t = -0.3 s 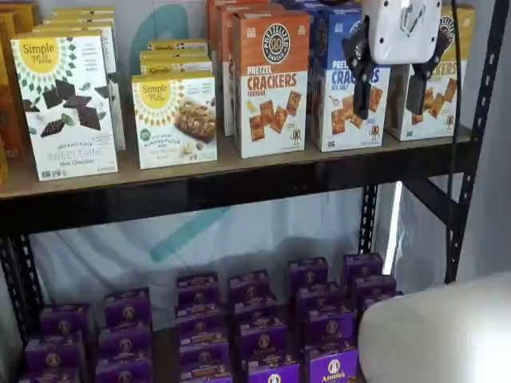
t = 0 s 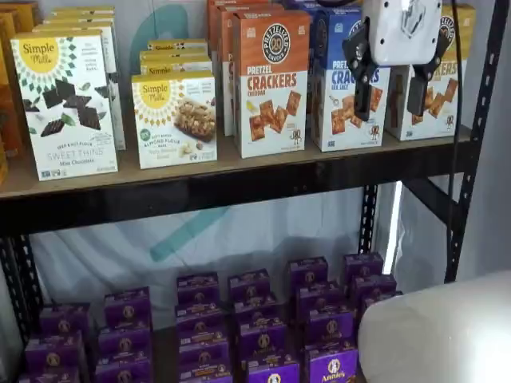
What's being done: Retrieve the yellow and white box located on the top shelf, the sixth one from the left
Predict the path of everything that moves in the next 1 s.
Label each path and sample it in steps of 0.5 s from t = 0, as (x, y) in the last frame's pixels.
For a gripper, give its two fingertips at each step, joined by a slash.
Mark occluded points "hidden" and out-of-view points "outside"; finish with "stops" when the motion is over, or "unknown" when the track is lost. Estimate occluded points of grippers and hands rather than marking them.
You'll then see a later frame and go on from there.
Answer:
black two-finger gripper with white body: (363, 120)/(416, 116) (378, 109)/(427, 100) (397, 84)/(443, 72)

